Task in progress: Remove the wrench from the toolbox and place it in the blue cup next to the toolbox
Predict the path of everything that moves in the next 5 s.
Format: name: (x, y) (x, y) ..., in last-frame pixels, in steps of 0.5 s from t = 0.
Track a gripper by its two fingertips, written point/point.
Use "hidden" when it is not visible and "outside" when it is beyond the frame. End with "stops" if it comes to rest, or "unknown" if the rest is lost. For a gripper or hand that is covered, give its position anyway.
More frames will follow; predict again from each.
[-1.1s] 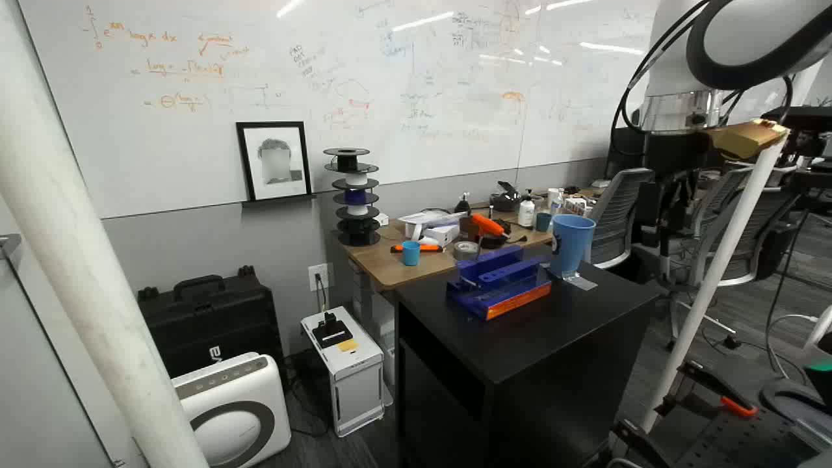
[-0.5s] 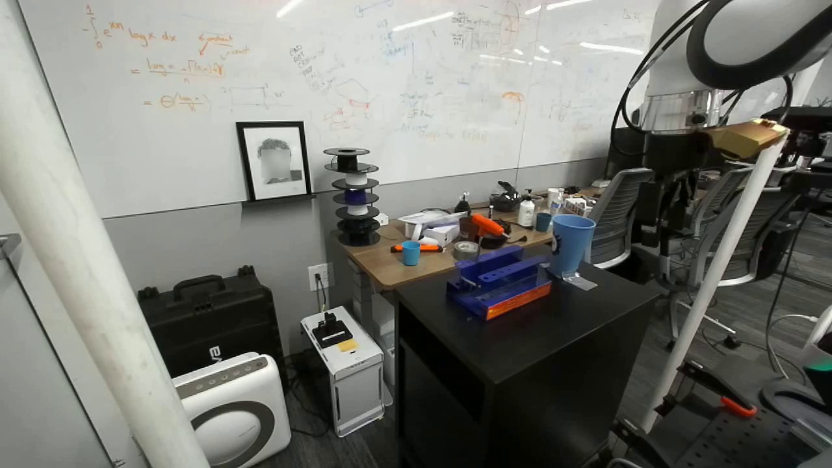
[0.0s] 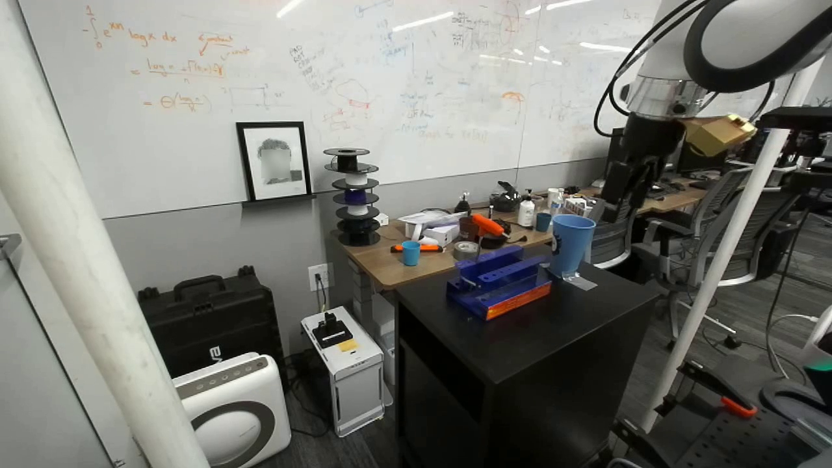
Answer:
orange T-handle wrench: (486, 237) (486, 237) (486, 237) (486, 237) (486, 233) (485, 220) (483, 198) (478, 169) (504, 148) (553, 153) (584, 166)
gripper: (633, 208)/(609, 223) (560, 188)/(532, 197) (507, 210)/(477, 215) (494, 231)/(470, 234) (478, 234)/(472, 235) (473, 225)/(470, 225) (470, 197)/(466, 197) (469, 163)/(465, 162) (497, 144)/(493, 143) (556, 146)/(552, 144) (577, 168)/(573, 167)

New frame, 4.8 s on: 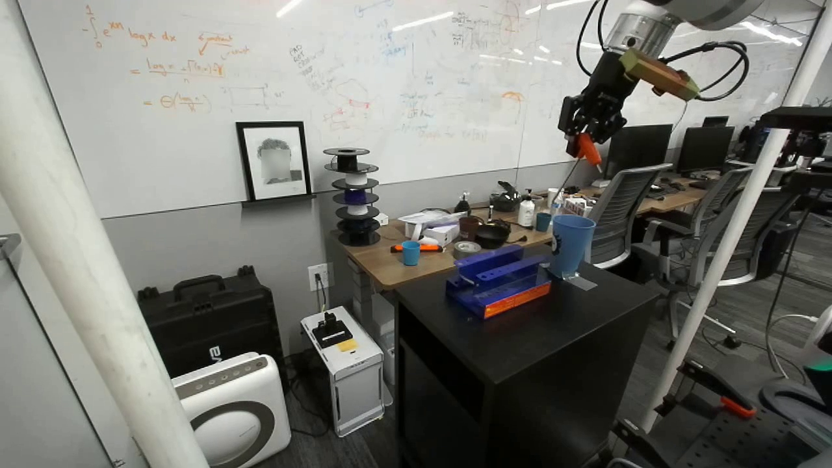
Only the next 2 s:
orange T-handle wrench: (581, 159) (590, 177) (601, 190) (599, 211) (589, 227)
gripper: (572, 159)/(569, 158) (584, 178)/(580, 177) (596, 190)/(592, 189) (598, 202)/(593, 201) (599, 193)/(574, 186)

